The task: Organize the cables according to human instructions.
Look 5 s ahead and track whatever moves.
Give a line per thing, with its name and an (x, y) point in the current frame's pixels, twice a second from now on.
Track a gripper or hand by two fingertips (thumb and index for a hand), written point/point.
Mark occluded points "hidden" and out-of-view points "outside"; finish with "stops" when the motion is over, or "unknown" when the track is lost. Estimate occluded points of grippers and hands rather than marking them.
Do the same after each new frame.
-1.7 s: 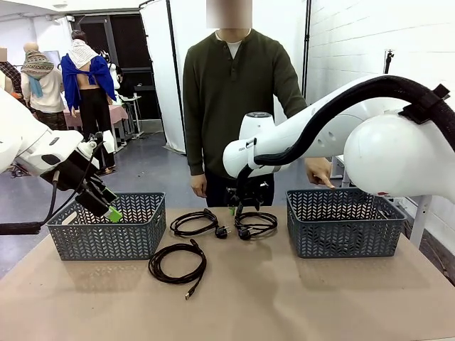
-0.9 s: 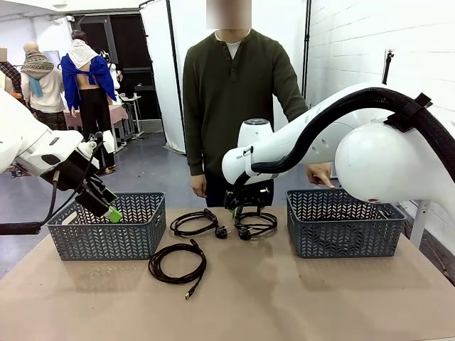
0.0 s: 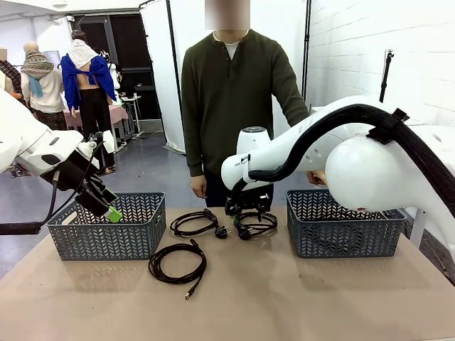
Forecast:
black coiled power cable: (255, 224) (255, 224) (255, 224) (257, 225) (259, 225) (262, 225) (258, 220) (253, 208) (253, 198) (256, 194) (257, 193)
hand on the right: (318, 183)/(334, 188) (318, 183)/(334, 188) (318, 183)/(334, 188) (318, 183)/(334, 188) (318, 183)/(334, 188) (318, 183)/(334, 188) (317, 183)/(334, 188) (317, 183)/(334, 188) (302, 185)/(314, 189) (277, 187)/(282, 192) (273, 188)/(275, 193)
robot's right gripper: (258, 222)/(234, 223) (258, 224)/(234, 226) (259, 226)/(235, 228) (259, 229)/(235, 232) (253, 229)/(236, 231) (246, 229)/(240, 229) (243, 225)/(238, 226) (236, 207)/(232, 208) (243, 201)/(240, 203) (255, 198)/(254, 200) (255, 199)/(255, 201)

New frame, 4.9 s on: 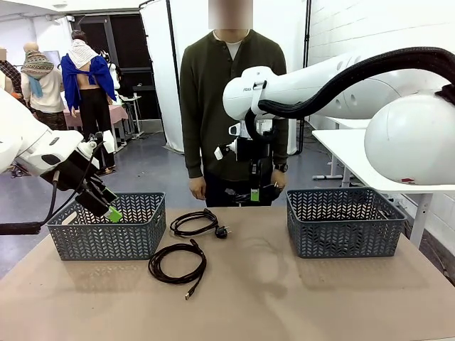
black coiled power cable: (257, 194) (257, 190) (269, 171) (300, 161) (319, 161) (330, 169) (335, 177) (333, 200) (334, 229) stops
robot's right gripper: (255, 199)/(255, 201) (255, 195)/(255, 197) (267, 176)/(267, 178) (299, 165)/(299, 167) (322, 165)/(324, 167) (336, 174)/(338, 176) (336, 180)/(339, 182) (334, 185)/(336, 188) (329, 180)/(338, 189) (326, 177)/(338, 189) (325, 176)/(336, 188)

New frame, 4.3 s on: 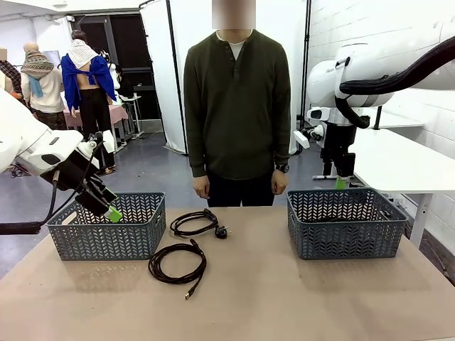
hand on the left: (207, 193)/(208, 198) (207, 194)/(209, 198) (207, 194)/(209, 198) (208, 194)/(209, 198) (207, 194)/(209, 198) (207, 194)/(208, 198) (207, 194)/(208, 198) (211, 193)/(213, 197) (216, 192)/(217, 197) (220, 192)/(221, 197) (217, 193)/(217, 198)
hand on the right: (274, 190)/(274, 195) (274, 190)/(274, 194) (274, 190)/(274, 194) (274, 190)/(274, 194) (273, 190)/(273, 194) (272, 190)/(273, 194) (274, 190)/(275, 194) (301, 187)/(305, 190) (317, 185)/(326, 187) (317, 186)/(329, 189) (317, 186)/(331, 189)
robot's right gripper: (327, 177)/(339, 188) (325, 176)/(336, 188) (325, 176)/(336, 188) (303, 173)/(307, 184) (291, 178)/(288, 192) (280, 198)/(274, 214) (277, 209)/(271, 226) stops

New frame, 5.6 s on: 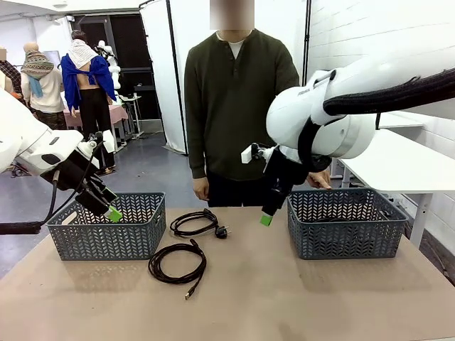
robot's right gripper: (277, 209)/(266, 224) (260, 208)/(238, 220) (242, 219)/(216, 227) (235, 231)/(209, 240) (235, 230)/(209, 239) (235, 233)/(208, 241) (231, 238)/(203, 244) (226, 241)/(198, 247) (226, 246)/(198, 252) (227, 249)/(199, 255) (225, 250)/(197, 256)

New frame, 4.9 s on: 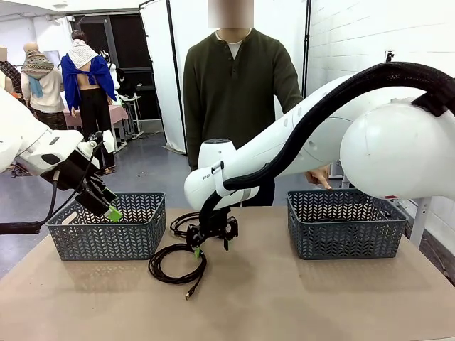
black coiled USB cable: (178, 265) (178, 265) (178, 265) (178, 265) (181, 264) (183, 262) (184, 260) (192, 254) (224, 230) (240, 218) (240, 219)
hand on the right: (316, 182)/(331, 189) (316, 182)/(331, 189) (316, 183)/(331, 189) (316, 183)/(331, 189) (316, 183)/(331, 189) (315, 183)/(330, 187) (313, 185)/(328, 185) (307, 185)/(320, 184) (284, 186)/(288, 189) (273, 188)/(274, 193) (276, 189)/(277, 193)
robot's right gripper: (225, 250)/(198, 256) (224, 250)/(196, 256) (227, 251)/(200, 258) (225, 251)/(198, 258) (221, 253)/(201, 259) (208, 256)/(203, 257) (204, 254)/(201, 255) (213, 247)/(210, 248) (235, 219)/(234, 220) (249, 202)/(248, 204) (247, 206)/(246, 208)

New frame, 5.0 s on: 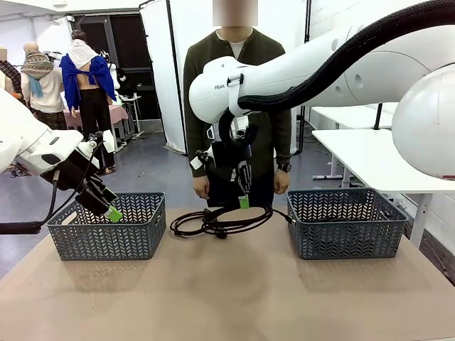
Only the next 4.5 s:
black coiled USB cable: (240, 219) (240, 219) (266, 195) (296, 183) (315, 175) (318, 175) (321, 174) (332, 177) (337, 186) (336, 189)
robot's right gripper: (247, 206)/(246, 208) (247, 206)/(246, 207) (264, 183)/(263, 185) (292, 174)/(291, 175) (312, 165)/(312, 166) (314, 165)/(314, 167) (314, 165)/(314, 167) (328, 166)/(329, 167) (328, 178)/(329, 179) (328, 180)/(329, 181)

